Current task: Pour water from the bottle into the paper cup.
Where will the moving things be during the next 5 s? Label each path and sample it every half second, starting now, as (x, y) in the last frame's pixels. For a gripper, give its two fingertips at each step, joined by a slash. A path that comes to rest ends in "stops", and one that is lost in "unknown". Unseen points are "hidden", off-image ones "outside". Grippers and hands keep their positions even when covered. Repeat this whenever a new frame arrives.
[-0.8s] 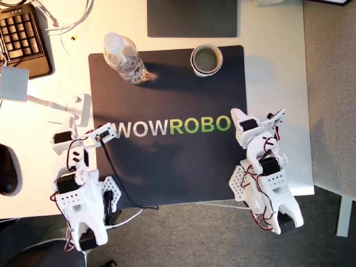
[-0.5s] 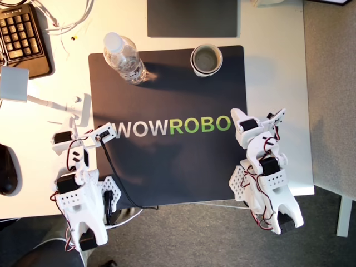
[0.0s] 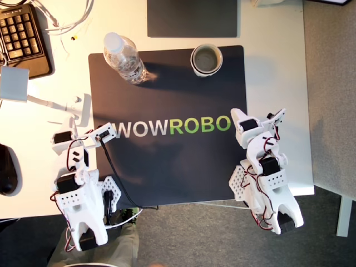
clear plastic water bottle: (125, 59) (125, 59) (125, 59) (125, 59) (125, 59) (131, 50) (147, 24) (137, 28) (128, 32) (124, 33) (124, 32)
paper cup: (206, 60) (206, 60) (206, 60) (206, 60) (206, 60) (206, 60) (200, 62) (200, 68) (201, 73) (197, 78) (193, 68)
left gripper: (70, 117)/(73, 117) (87, 106)/(92, 105) (104, 95)/(111, 93) (77, 99)/(126, 93) (89, 60)/(145, 58) (118, 51)/(145, 52) (127, 13)/(151, 26) (127, 13)/(144, 27) (128, 13)/(137, 29) (131, 11)/(134, 28) (132, 11)/(135, 27)
right gripper: (232, 110)/(235, 109) (233, 109)/(237, 108) (235, 107)/(238, 106) (225, 90)/(229, 88) (211, 84)/(224, 79) (194, 75)/(224, 57) (184, 72)/(213, 58) (184, 77)/(213, 61) (184, 82)/(213, 63) (182, 88)/(210, 67) (177, 78)/(205, 57)

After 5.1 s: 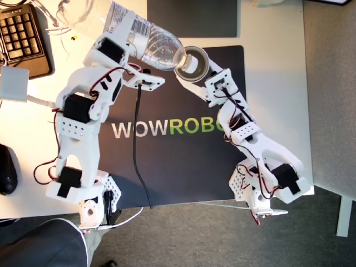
clear plastic water bottle: (124, 32) (124, 32) (125, 33) (126, 34) (126, 34) (127, 36) (128, 38) (126, 40) (126, 42) stops
paper cup: (192, 65) (195, 67) (195, 70) (195, 72) (195, 73) (195, 74) (195, 77) (196, 78) stops
left gripper: (132, 11)/(135, 27) (132, 11)/(135, 27) (133, 14)/(136, 30) (134, 15)/(137, 30) (134, 16)/(137, 32) (135, 17)/(138, 33) (136, 20)/(139, 36) (134, 22)/(137, 37) (133, 24)/(136, 39) stops
right gripper: (176, 76)/(204, 55) (179, 78)/(207, 57) (180, 81)/(207, 61) (180, 84)/(208, 64) (181, 86)/(208, 65) (181, 87)/(208, 66) (181, 88)/(209, 68) (181, 90)/(209, 70) stops

